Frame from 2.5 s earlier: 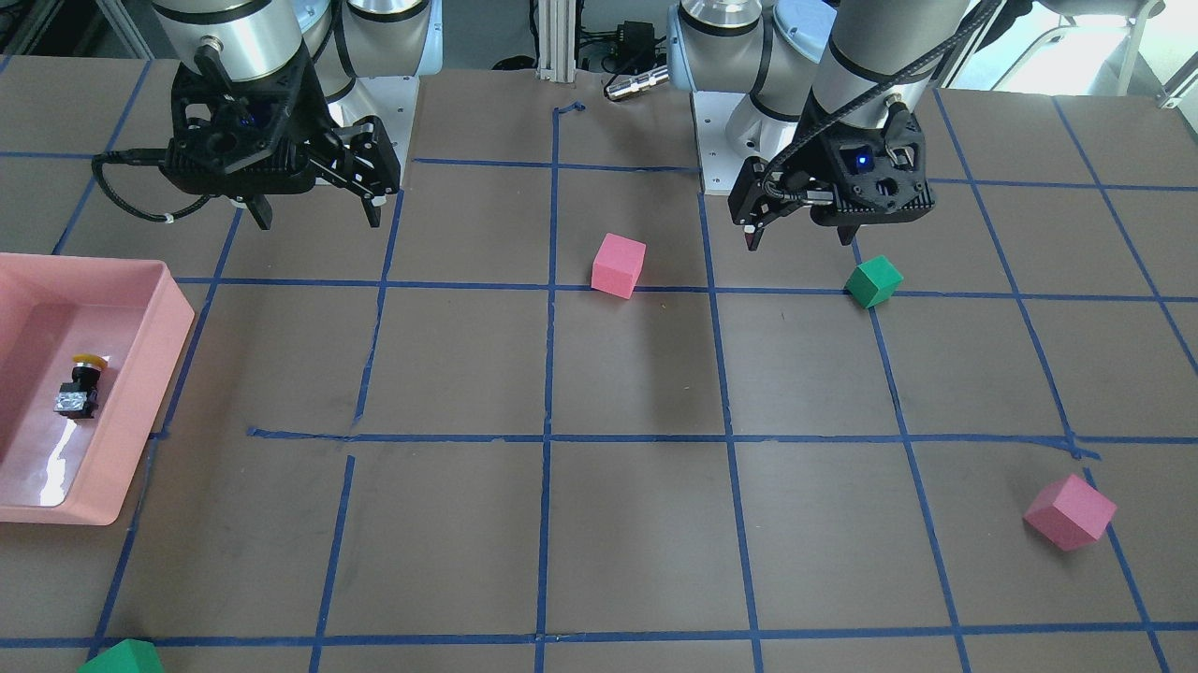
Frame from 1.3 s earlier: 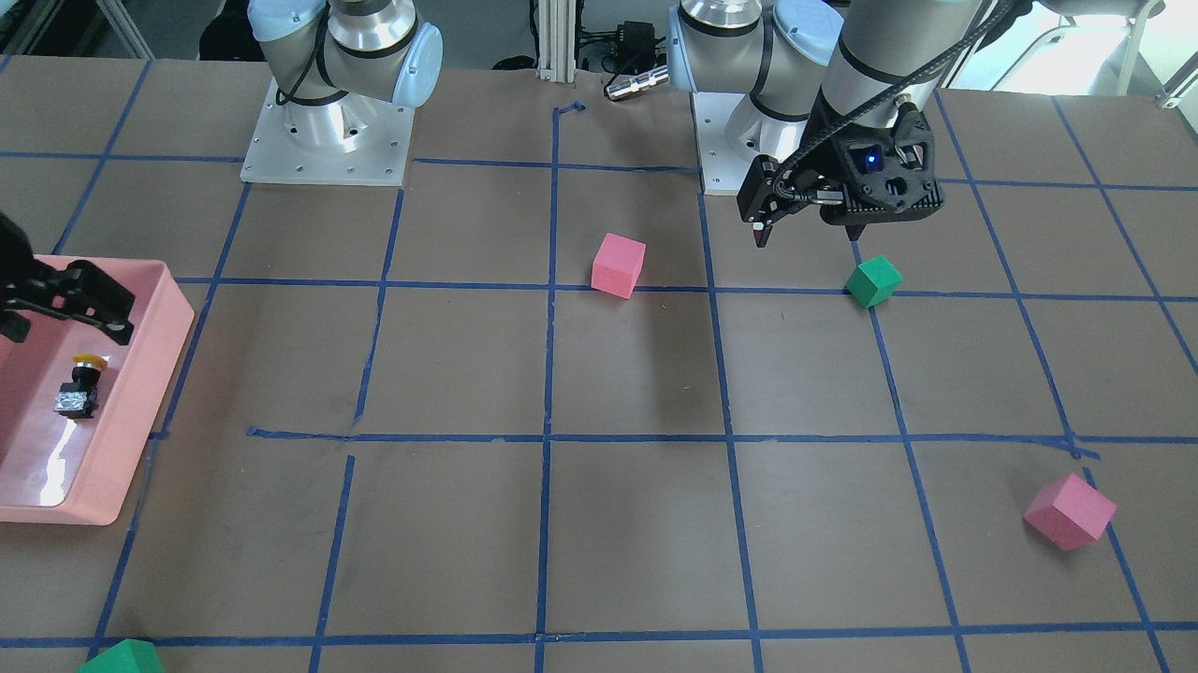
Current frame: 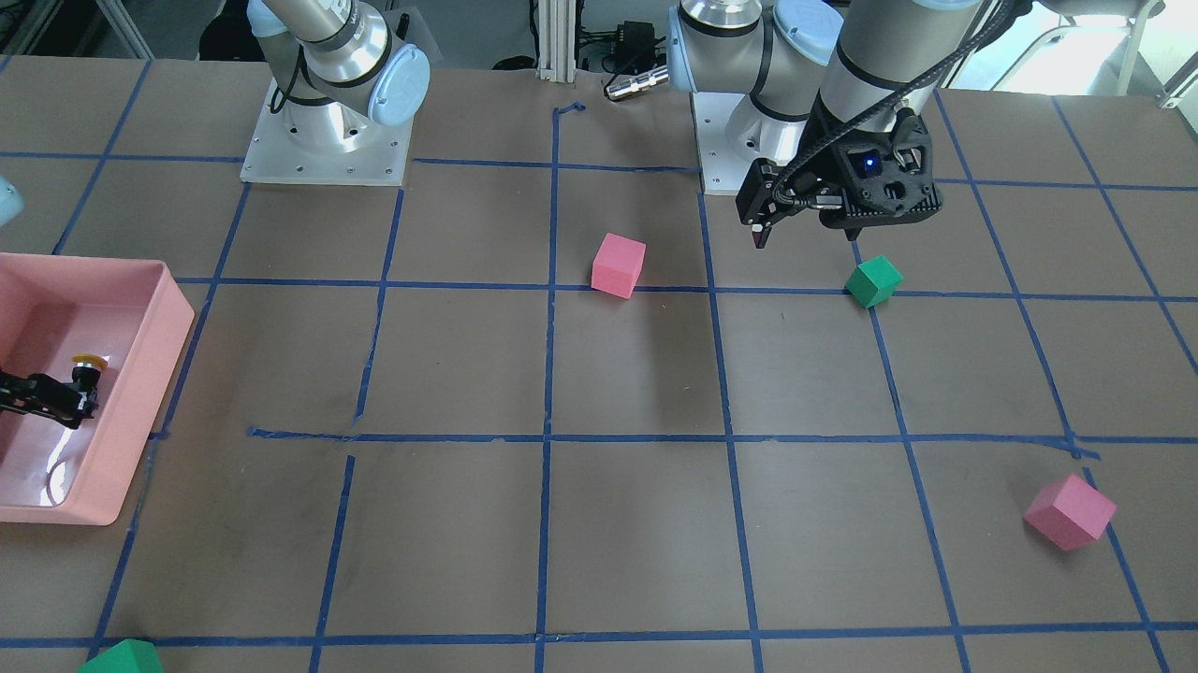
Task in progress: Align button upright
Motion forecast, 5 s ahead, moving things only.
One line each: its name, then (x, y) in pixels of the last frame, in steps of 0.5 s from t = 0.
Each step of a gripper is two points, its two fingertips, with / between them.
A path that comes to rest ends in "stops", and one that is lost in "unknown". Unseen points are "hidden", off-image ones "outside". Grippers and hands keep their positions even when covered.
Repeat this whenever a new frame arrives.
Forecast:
robot's left gripper: (844, 235)/(761, 243) (843, 235)/(760, 244) (840, 237)/(758, 247) (852, 237)/(769, 248) (853, 237)/(770, 249) (854, 237)/(771, 248) (865, 237)/(781, 247) (878, 231)/(794, 238) (879, 221)/(795, 229) stops
robot's right gripper: (76, 423)/(2, 417) (87, 419)/(14, 414) (99, 413)/(28, 408) (100, 398)/(27, 393) (97, 394)/(24, 389) (100, 392)/(28, 388) (98, 397)/(27, 393) (100, 404)/(30, 400) (112, 401)/(47, 397) (112, 399)/(66, 396) (102, 398)/(71, 396)

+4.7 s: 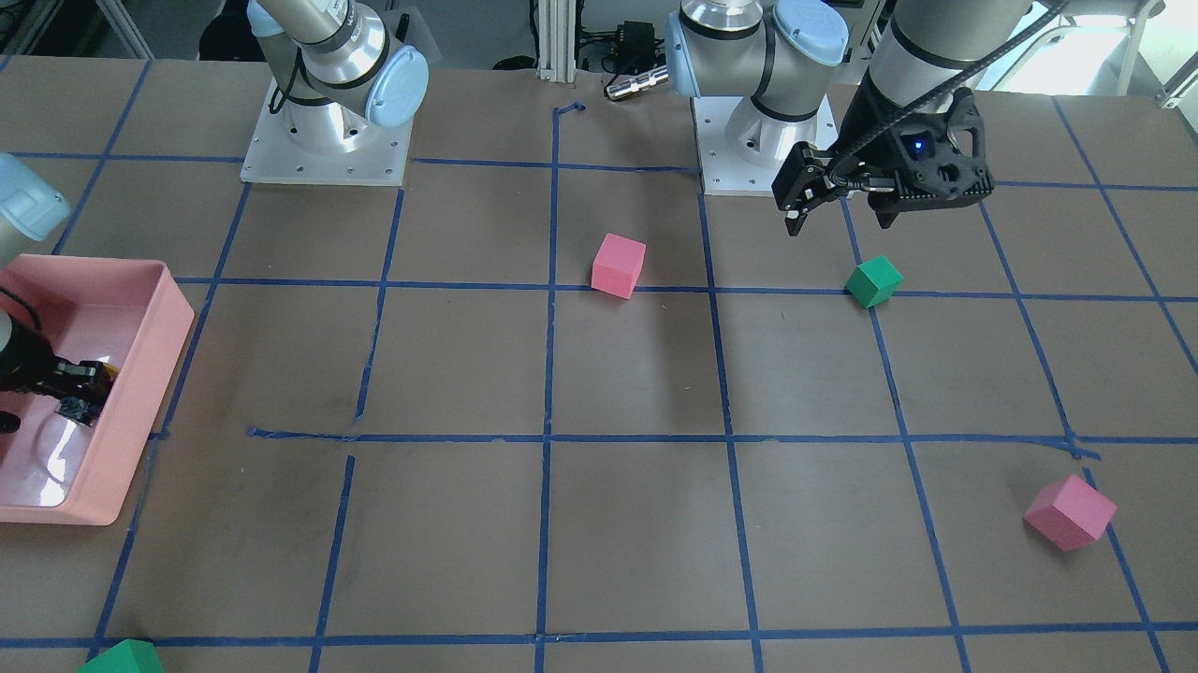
yellow-capped black push button: (82, 391) (66, 389) (66, 394) (67, 398) hidden hidden hidden hidden hidden (573, 436) (573, 436)
robot's left gripper: (877, 222)/(794, 230) (877, 221)/(794, 229) (877, 225)/(794, 233) (875, 226)/(793, 234) (871, 223)/(789, 231) (875, 218)/(792, 226) (871, 219)/(789, 226) (857, 206)/(778, 212) (826, 181)/(752, 185) (805, 181)/(734, 183) (760, 219)/(692, 216)
robot's right gripper: (106, 399)/(76, 397) (89, 396)/(58, 395) (35, 393)/outside (134, 404)/(92, 407) (365, 405)/(328, 410) (535, 410)/(503, 420) (595, 423)/(567, 434) (589, 434)/(561, 444) (587, 431)/(555, 443) (598, 413)/(534, 437) (489, 389)/(409, 409)

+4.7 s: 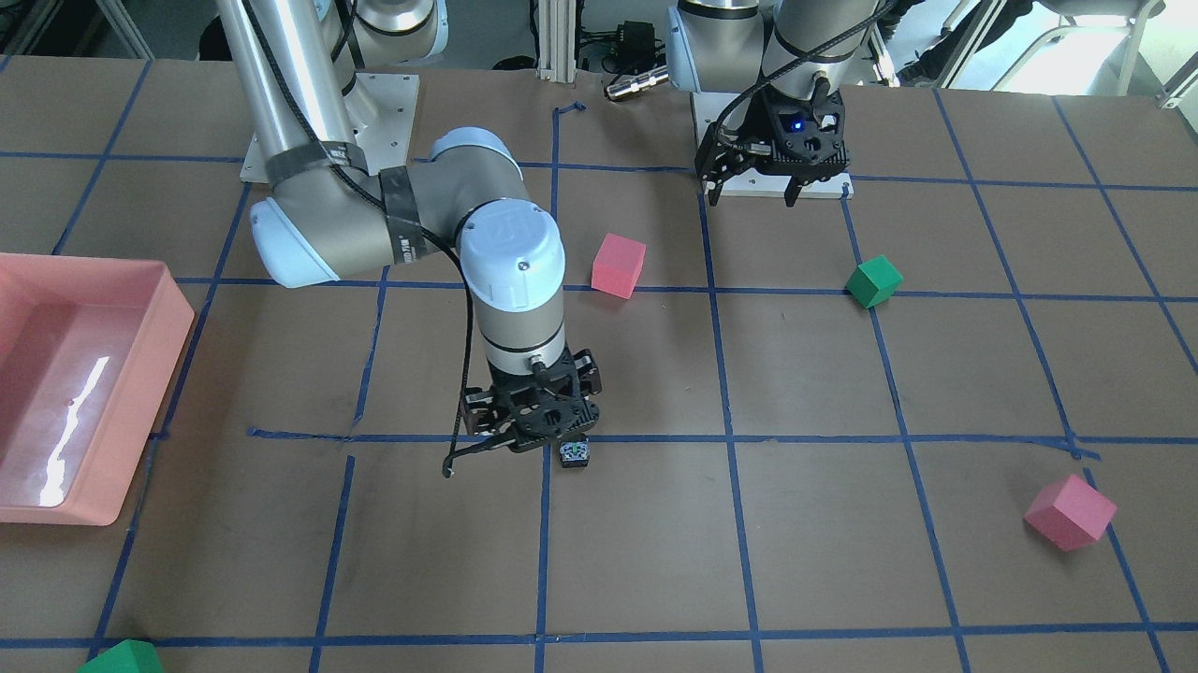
yellow-capped black push button: (573, 436) (573, 436) (573, 436) (573, 436) (573, 436) (573, 436) (573, 436) (573, 436) (573, 436) (570, 423) (565, 402)
robot's left gripper: (784, 201)/(714, 201) (740, 230)/(674, 225) (696, 264)/(629, 255) (659, 296)/(594, 286) (645, 331)/(582, 322) (634, 371)/(570, 363) (620, 398)/(557, 392) (610, 415)/(546, 409) (601, 424)/(543, 418) (580, 415)/(552, 413) (578, 401)/(550, 400)
robot's right gripper: (568, 408)/(498, 431) (424, 344)/(334, 358) (380, 256)/(281, 266) (374, 255)/(275, 264) (361, 256)/(260, 264) (354, 238)/(253, 246) (336, 242)/(235, 247) stops

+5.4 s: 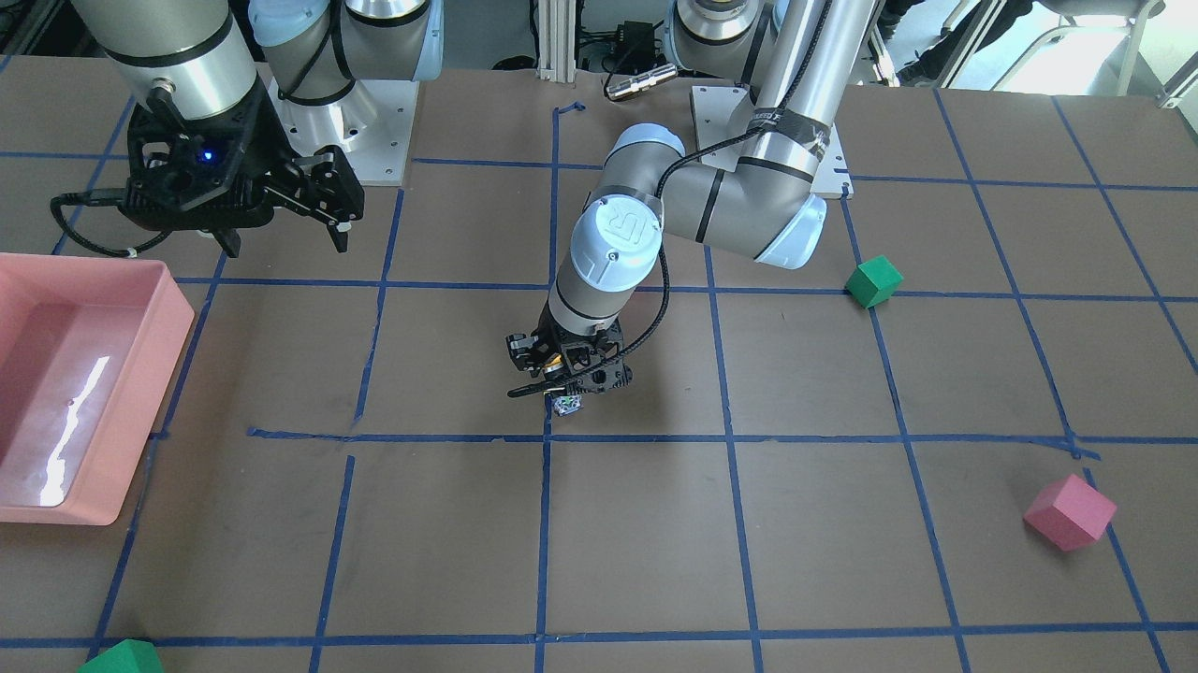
yellow-capped black push button: (562, 385) (555, 373) (548, 361) (544, 353) (547, 358) (547, 363) stops
robot's left gripper: (562, 366)/(535, 371) (546, 343)/(523, 355) (539, 334)/(521, 353) (535, 332)/(521, 354) (540, 337)/(528, 359) (541, 341)/(530, 364) (542, 341)/(530, 367) (560, 338)/(541, 387) (626, 371)/(603, 429) (761, 390)/(710, 419) (902, 304)/(823, 324)

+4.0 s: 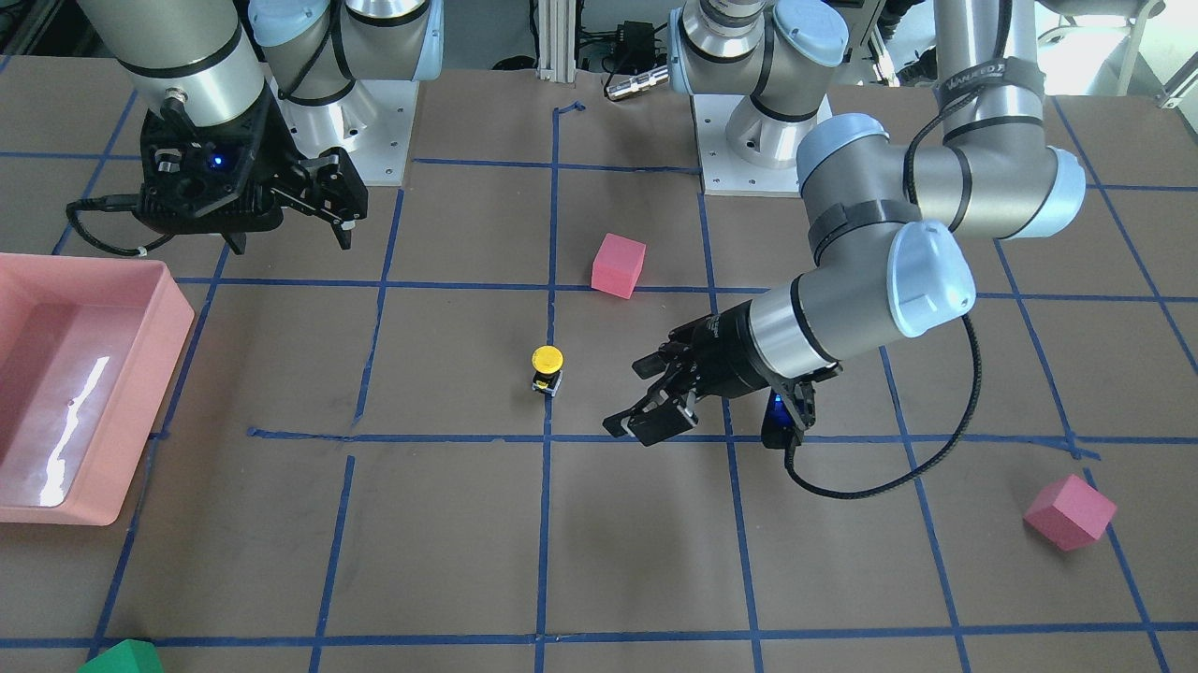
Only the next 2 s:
robot's left gripper: (633, 373)/(608, 429) (775, 388)/(722, 416) (906, 297)/(826, 318) (925, 248)/(839, 265) (886, 227)/(801, 231)

